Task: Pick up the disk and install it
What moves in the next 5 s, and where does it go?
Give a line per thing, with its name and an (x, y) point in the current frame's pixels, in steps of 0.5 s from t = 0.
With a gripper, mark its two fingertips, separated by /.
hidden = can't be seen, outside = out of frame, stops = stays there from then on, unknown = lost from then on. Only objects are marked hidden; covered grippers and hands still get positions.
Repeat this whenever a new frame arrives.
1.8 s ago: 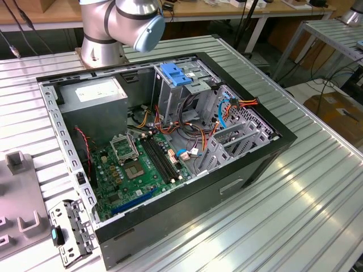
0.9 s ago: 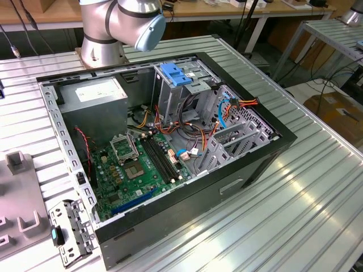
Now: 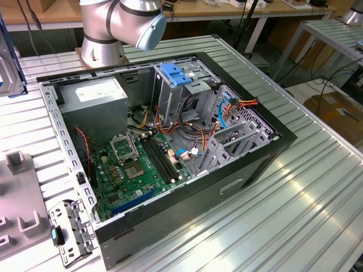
hard disk in blue caddy: (7, 63) (9, 57) (11, 55) (11, 55) (13, 58) (16, 61) (22, 61) (34, 59) (52, 57) (66, 55) (81, 53)
gripper: outside outside outside outside outside outside outside outside (17, 40)/(22, 53) (38, 38)/(43, 50) (55, 36)/(61, 48)

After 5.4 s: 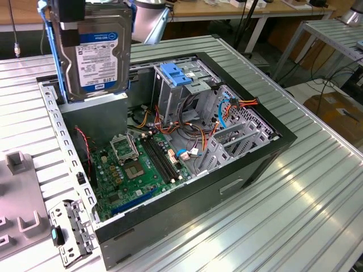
hard disk in blue caddy: (92, 52) (106, 50) (120, 48) (133, 47) (138, 47) (143, 46) (149, 46) (153, 45) (154, 46) stops
gripper: (69, 35)/(75, 46) (83, 33)/(90, 44) (98, 32)/(105, 42) (113, 30)/(120, 40) (126, 29)/(133, 39) (132, 28)/(140, 38) (133, 28)/(141, 38) (133, 28)/(141, 38) (134, 29)/(142, 39) stops

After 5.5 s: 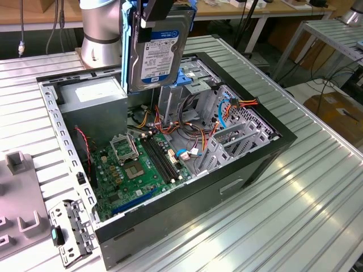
hard disk in blue caddy: (157, 48) (160, 51) (162, 54) (165, 57) (167, 60) (171, 62) (176, 62) (182, 63) (187, 65) (193, 68) (198, 71)
gripper: (136, 31)/(144, 41) (138, 34)/(146, 44) (141, 37)/(149, 47) (144, 40)/(152, 50) (146, 43)/(155, 54) (149, 46)/(158, 57) (156, 46)/(165, 57) (164, 45)/(173, 56) (169, 49)/(178, 60) (174, 54)/(184, 66) (181, 57)/(191, 68)

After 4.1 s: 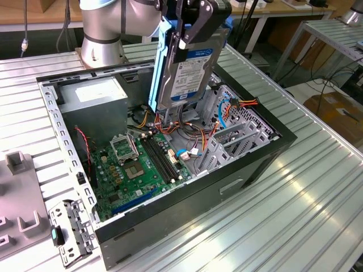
hard disk in blue caddy: (188, 66) (194, 68) (199, 71) (205, 74) (210, 76) (216, 81) (224, 84) (234, 85) (238, 88) (243, 90) (247, 93)
gripper: (170, 50)/(179, 61) (175, 55)/(185, 67) (182, 57)/(192, 68) (191, 57)/(201, 68) (195, 60)/(206, 71) (200, 64)/(211, 76) (207, 68)/(218, 80) (221, 69)/(232, 80) (226, 73)/(237, 84) (231, 79)/(242, 91) (239, 82)/(250, 93)

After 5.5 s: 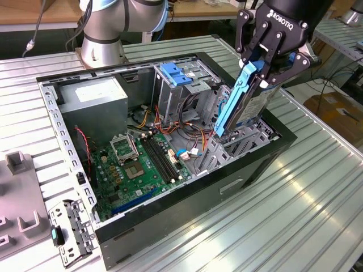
hard disk in blue caddy: (251, 96) (251, 96) (251, 96) (252, 96) (252, 99) (253, 101) (252, 101) (251, 102) (250, 103) stops
gripper: (243, 83)/(254, 93) (243, 83)/(254, 93) (243, 83)/(254, 93) (243, 83)/(254, 94) (244, 87)/(254, 97) (245, 90)/(256, 100) (244, 89)/(255, 99) (243, 90)/(253, 100) (242, 91)/(252, 101) (240, 91)/(251, 101) (239, 93)/(250, 103)

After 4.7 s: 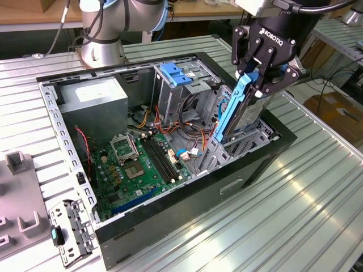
hard disk in blue caddy: (248, 104) (248, 105) (248, 106) (248, 106) (248, 106) (234, 132) (226, 148) stops
gripper: (240, 92)/(250, 102) (239, 93)/(249, 103) (239, 94)/(249, 104) (238, 95)/(248, 105) (238, 95)/(248, 105) (238, 95)/(248, 105) (236, 95)/(249, 108) (234, 100)/(246, 112) (236, 110)/(239, 113) (234, 117)/(234, 117) (231, 122)/(232, 122)

